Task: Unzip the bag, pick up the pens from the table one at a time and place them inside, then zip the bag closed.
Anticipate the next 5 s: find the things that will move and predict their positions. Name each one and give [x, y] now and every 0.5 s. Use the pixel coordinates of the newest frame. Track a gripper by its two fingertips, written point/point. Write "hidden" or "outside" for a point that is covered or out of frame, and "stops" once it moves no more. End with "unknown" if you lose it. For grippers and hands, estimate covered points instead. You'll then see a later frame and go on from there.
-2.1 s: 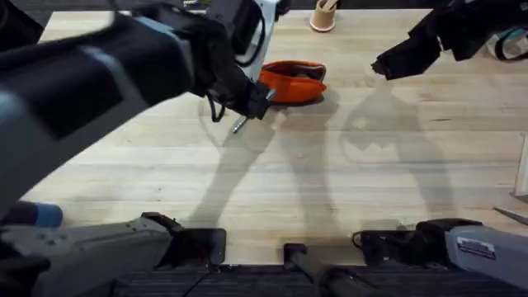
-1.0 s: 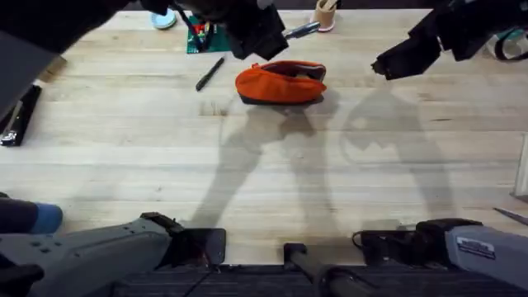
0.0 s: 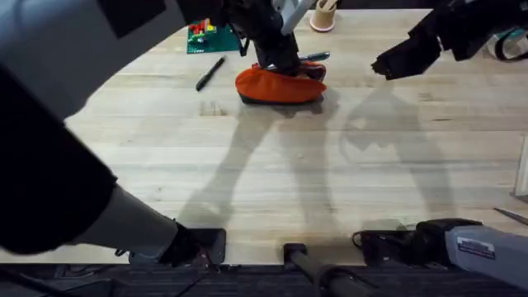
silver pen: [293, 62] [290, 61] [289, 71] [289, 75] [289, 80] stops
robot's left gripper: [297, 59]/[297, 59] [296, 57]/[296, 57] [296, 68]/[296, 68] [296, 68]/[296, 69] [293, 53]/[302, 86] [284, 33]/[299, 67] [244, 9]/[273, 45] [174, 20]/[212, 43] [183, 51]/[214, 66] [196, 67]/[222, 79] [199, 68]/[222, 79]

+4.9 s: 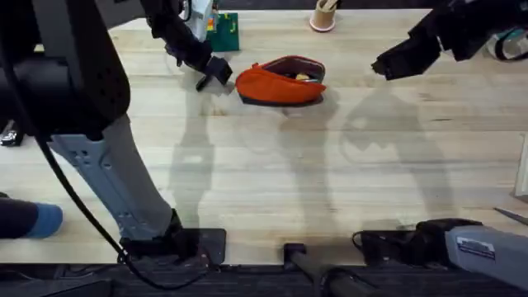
black pen: [210, 73] [210, 74] [209, 73] [206, 48] [216, 31] [257, 37] [292, 50] [295, 60] [292, 67] [290, 70] [289, 72]
robot's left gripper: [199, 67]/[224, 79] [210, 72]/[210, 72] [210, 72]/[210, 72] [199, 42]/[199, 42] [198, 29]/[198, 29] [259, 35]/[259, 35] [290, 49]/[290, 49] [295, 55]/[295, 55] [292, 70]/[292, 70] stops

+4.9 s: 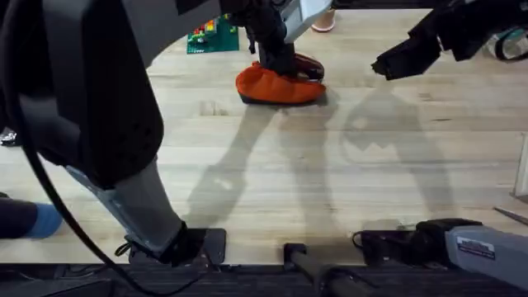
robot's left gripper: [293, 66]/[293, 66] [289, 49]/[294, 83] [288, 46]/[295, 80] [284, 3]/[302, 43] outside/[295, 37] [240, 12]/[279, 44] [232, 20]/[272, 49] [190, 32]/[225, 59] [190, 37]/[209, 68] [194, 52]/[206, 80] [194, 53]/[206, 80]
robot's right gripper: [375, 62]/[409, 32] [375, 62]/[409, 32] [375, 62]/[409, 32] [375, 62]/[409, 32] [375, 71]/[409, 44] [373, 66]/[411, 52] [373, 64]/[411, 52] [373, 64]/[411, 52] [372, 59]/[411, 47] stops

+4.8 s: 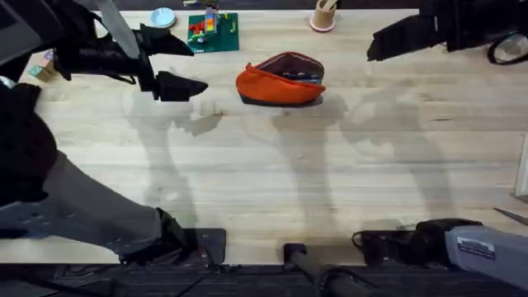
robot's right gripper: [372, 53]/[411, 46] [371, 53]/[410, 46] [336, 24]/[382, 4] [283, 28]/[320, 9] [255, 34]/[289, 13] [243, 54]/[271, 35] [240, 67]/[264, 52] [239, 71]/[259, 60] [240, 71]/[256, 63] [243, 65]/[249, 63] [246, 63]/[246, 63]

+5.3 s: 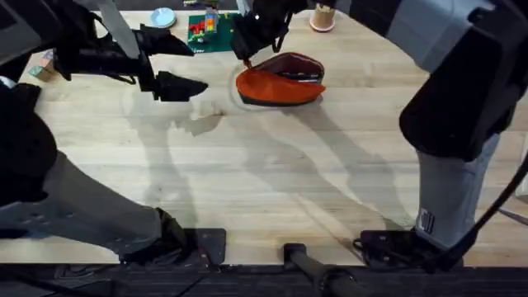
robot's left gripper: [194, 54]/[206, 80] [194, 54]/[206, 80] [195, 48]/[207, 75] [196, 38]/[209, 67] [219, 55]/[227, 80] [243, 67]/[247, 88] [246, 75]/[246, 75] stops
robot's right gripper: [244, 55]/[244, 55] [246, 51]/[246, 51] [246, 51]/[246, 51] [246, 51]/[246, 51] [246, 51]/[246, 51] [246, 51]/[246, 51] [246, 52]/[246, 52] [249, 55]/[249, 55] [279, 56]/[279, 56] [300, 52]/[301, 52] [308, 52]/[309, 52]

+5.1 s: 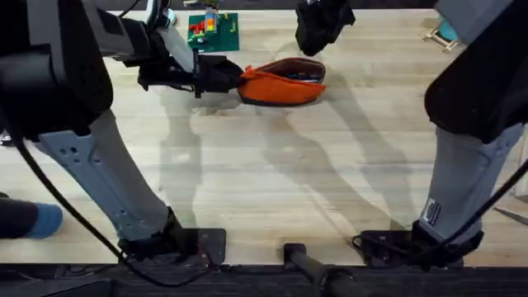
robot's right gripper: [310, 51]/[310, 51] [326, 33]/[327, 33] [316, 32]/[357, 21] [319, 25]/[371, 13] [293, 11]/outside [261, 2]/outside [244, 27]/[281, 7] [236, 56]/[266, 38] [239, 69]/[263, 53] [239, 68]/[255, 58] [242, 68]/[245, 66]

